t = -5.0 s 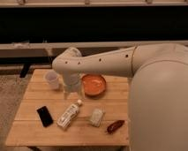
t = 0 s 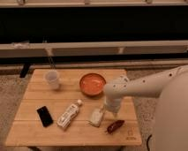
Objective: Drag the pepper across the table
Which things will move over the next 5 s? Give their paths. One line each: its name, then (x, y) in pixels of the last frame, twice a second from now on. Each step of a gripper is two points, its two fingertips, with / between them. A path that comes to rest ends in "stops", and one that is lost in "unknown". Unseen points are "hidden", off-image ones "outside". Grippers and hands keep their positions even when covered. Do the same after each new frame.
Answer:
robot's right gripper: (100, 110)/(116, 117) (101, 110)/(116, 116) (100, 109)/(116, 116) (101, 108)/(116, 115) (101, 107)/(116, 115) (101, 106)/(116, 115) (101, 105)/(116, 114) (101, 105)/(115, 114) (101, 104)/(115, 114) (108, 110)/(122, 120) (112, 115)/(126, 126)

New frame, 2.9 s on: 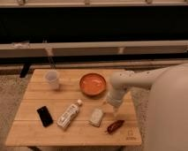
dark red pepper: (115, 127) (115, 127) (115, 127) (115, 127) (115, 127) (114, 126) (113, 125) (111, 121) (109, 118) (107, 114) (106, 111)
robot's right gripper: (101, 106)/(116, 114) (101, 105)/(115, 114) (101, 104)/(115, 113) (106, 109)/(121, 119) (112, 114)/(126, 125) (113, 117)/(123, 126) (114, 117)/(120, 121) (113, 113)/(116, 115) (111, 110)/(114, 113) (110, 106)/(112, 109) (108, 103)/(111, 106)

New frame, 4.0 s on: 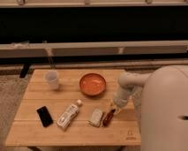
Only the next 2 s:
dark red pepper: (109, 118) (107, 114) (106, 111) (105, 109) (104, 108)
robot's right gripper: (111, 110)/(114, 113) (110, 106)/(112, 109) (108, 103)/(111, 106) (108, 101)/(110, 104) (106, 99)/(108, 101)

